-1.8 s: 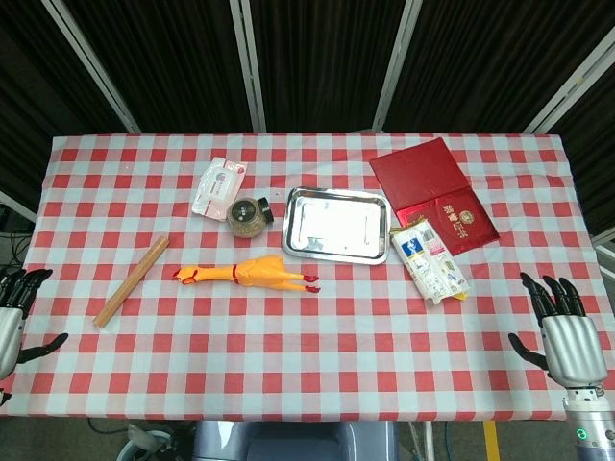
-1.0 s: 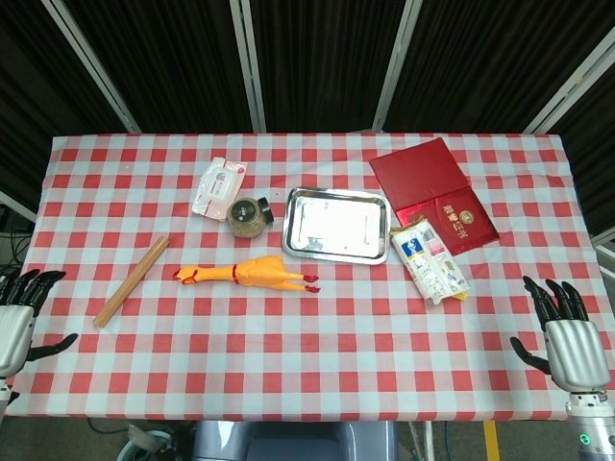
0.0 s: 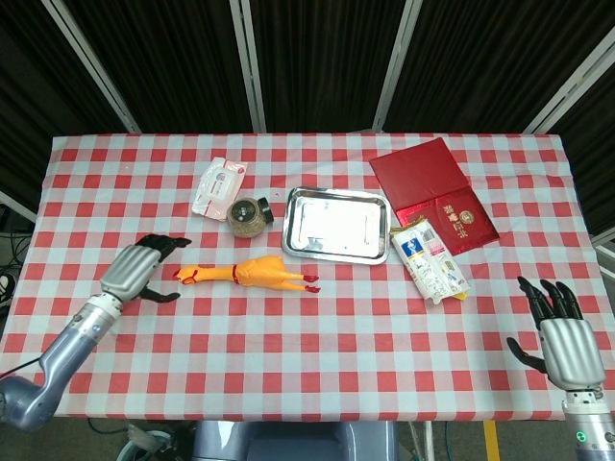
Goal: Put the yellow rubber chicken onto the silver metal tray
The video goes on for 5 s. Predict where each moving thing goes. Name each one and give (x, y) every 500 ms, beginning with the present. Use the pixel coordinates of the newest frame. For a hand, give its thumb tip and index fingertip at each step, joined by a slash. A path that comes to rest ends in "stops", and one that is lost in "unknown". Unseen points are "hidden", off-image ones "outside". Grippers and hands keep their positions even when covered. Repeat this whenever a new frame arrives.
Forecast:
yellow rubber chicken: (250, 274) (250, 274) (250, 274) (250, 272) (253, 266) (269, 261) (301, 260) (332, 261) (355, 265) (367, 272) (368, 273)
left robot hand: (179, 295)/(190, 241) (218, 293)/(230, 247) (239, 288)/(248, 255) (244, 281)/(251, 258) (247, 276)/(255, 252) (265, 270)/(274, 246) (298, 269)/(309, 245) (328, 271)/(338, 246) (350, 276)/(359, 250) (363, 282)/(371, 256) (365, 284)/(372, 258)
right robot hand: (508, 339)/(519, 278) (514, 342)/(526, 280) (518, 343)/(532, 281) (519, 344)/(533, 283) (502, 345)/(513, 287) (453, 339)/(456, 275) (415, 322)/(412, 254) (401, 307)/(400, 243) (395, 299)/(395, 237) (393, 295)/(392, 236) (393, 292)/(391, 245)

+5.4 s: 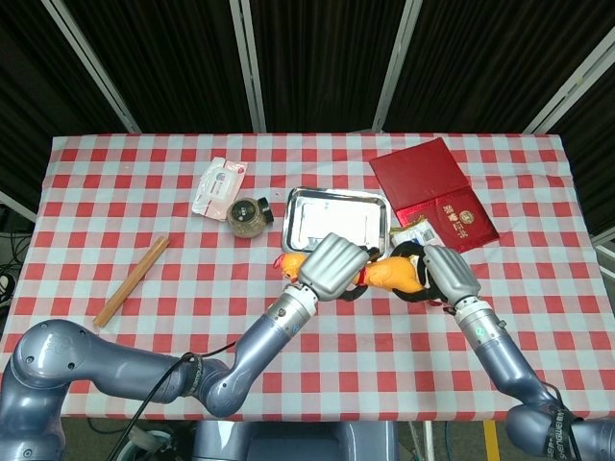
yellow rubber chicken: (369, 274) (371, 272) (371, 270) (371, 270) (371, 271) (371, 271) (371, 271) (373, 272) (373, 272) (367, 271) (353, 264)
left robot hand: (366, 286)/(373, 259) (368, 284)/(373, 258) (368, 280)/(371, 255) (367, 282)/(372, 257) (369, 284)/(373, 259) (368, 282)/(372, 256) (368, 281)/(371, 256) (371, 284)/(374, 259) (371, 284)/(374, 259) (366, 281)/(369, 257) (352, 274)/(353, 249)
right robot hand: (394, 290)/(392, 255) (397, 287)/(394, 251) (401, 288)/(392, 242) (401, 287)/(392, 246) (401, 284)/(394, 251) (403, 287)/(395, 244) (404, 289)/(395, 247) (406, 285)/(396, 250) (406, 284)/(398, 249) (406, 299)/(403, 234) (429, 294)/(436, 221)

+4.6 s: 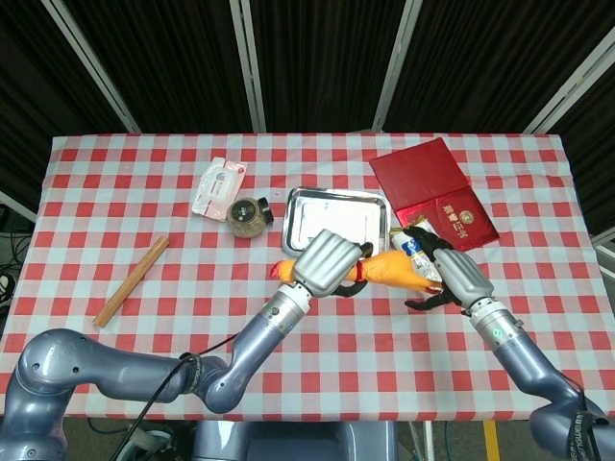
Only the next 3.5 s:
yellow rubber chicken: (366, 271) (350, 262) (339, 245) (331, 228) (328, 219) stops
left robot hand: (365, 280)/(368, 256) (349, 273)/(350, 247) (338, 255)/(336, 231) (331, 238)/(327, 216) (331, 241)/(328, 196) (328, 239)/(327, 178) (285, 241)/(282, 175) (228, 253)/(221, 181)
right robot hand: (406, 303)/(405, 230) (434, 292)/(444, 219) (451, 291)/(466, 218) (468, 289)/(488, 217) (469, 287)/(489, 215) (472, 284)/(491, 212) (483, 282)/(503, 209) (495, 279)/(517, 207)

